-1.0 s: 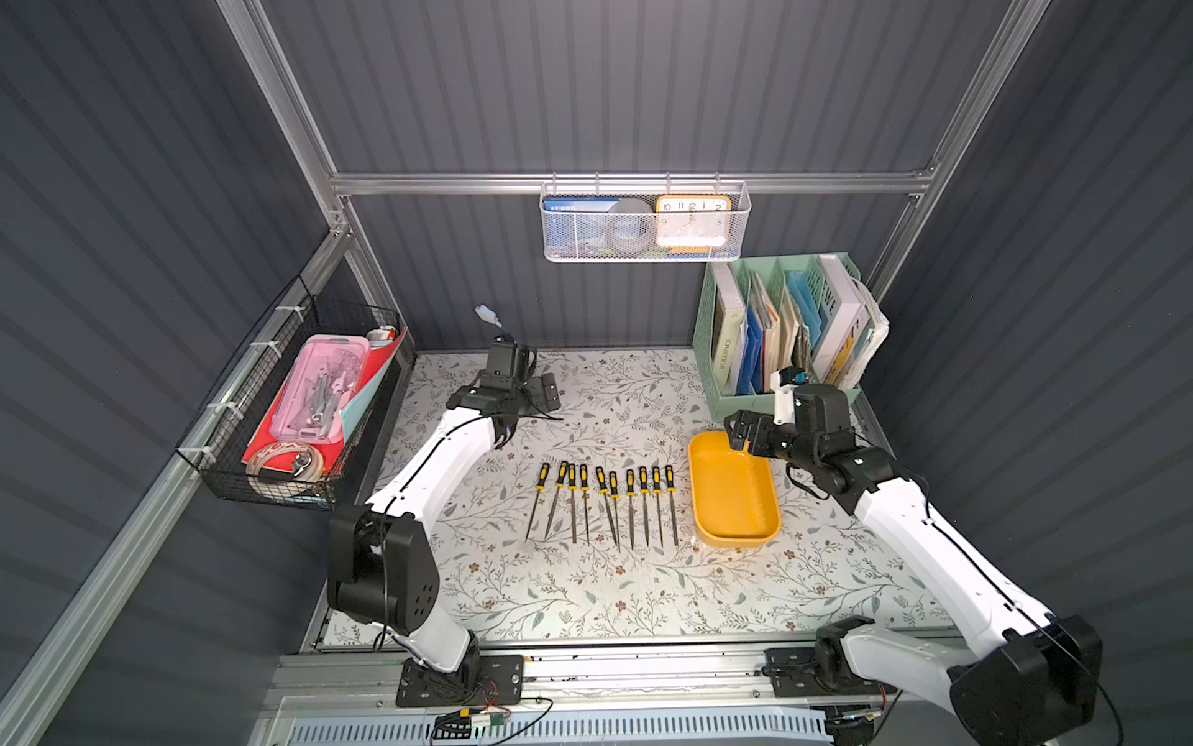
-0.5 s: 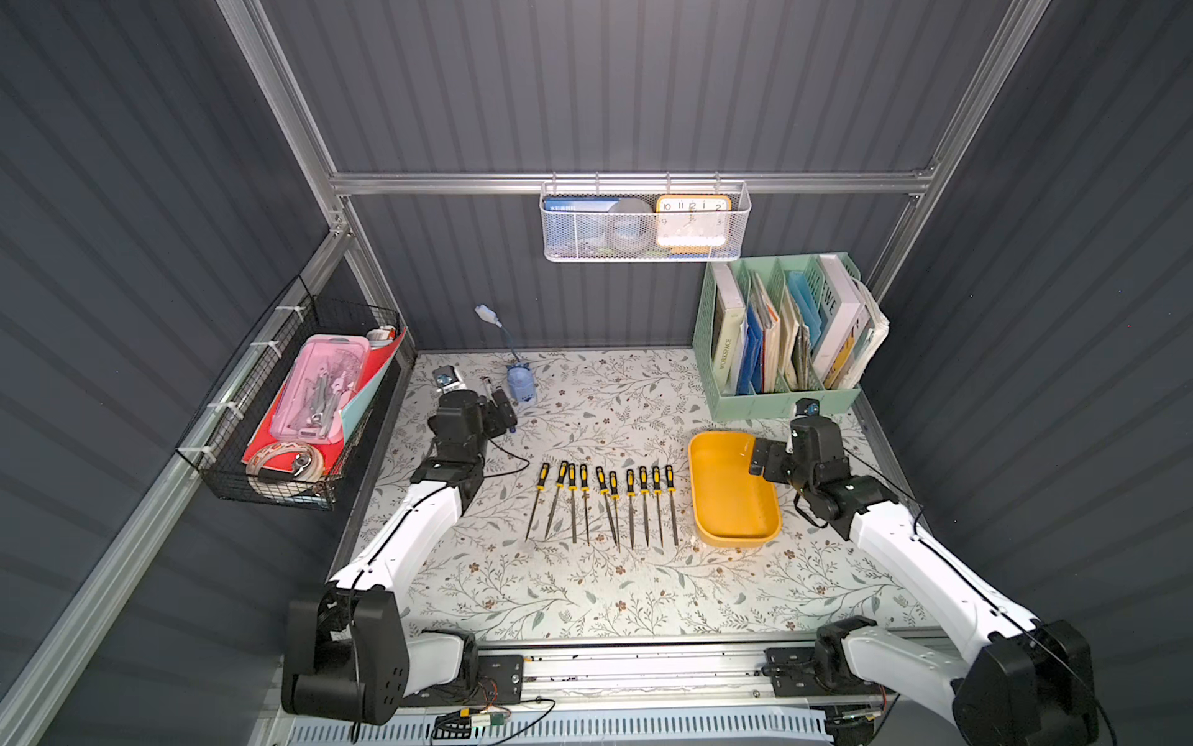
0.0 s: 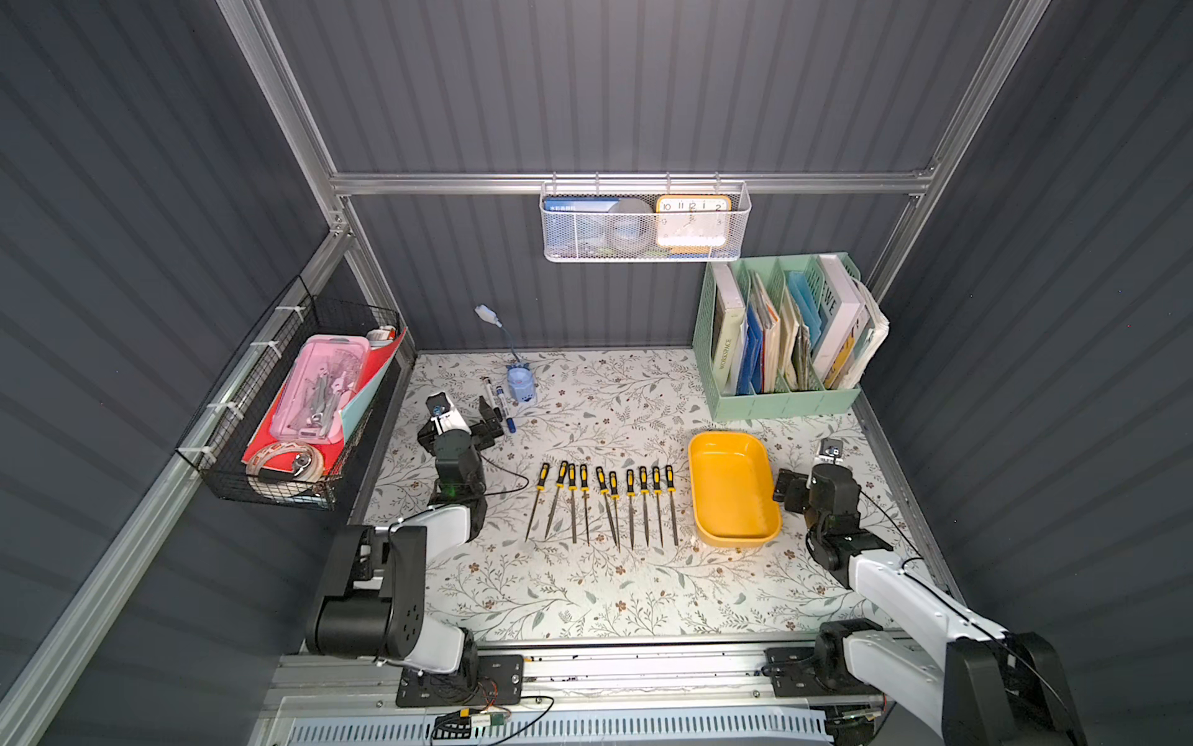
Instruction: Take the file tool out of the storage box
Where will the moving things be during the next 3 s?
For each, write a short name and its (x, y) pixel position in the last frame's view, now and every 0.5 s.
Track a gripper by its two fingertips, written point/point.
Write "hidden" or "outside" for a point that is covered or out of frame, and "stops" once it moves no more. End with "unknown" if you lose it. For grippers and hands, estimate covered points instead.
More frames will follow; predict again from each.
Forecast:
robot's right gripper: (785, 471)/(835, 481) (768, 449)/(812, 456) stops

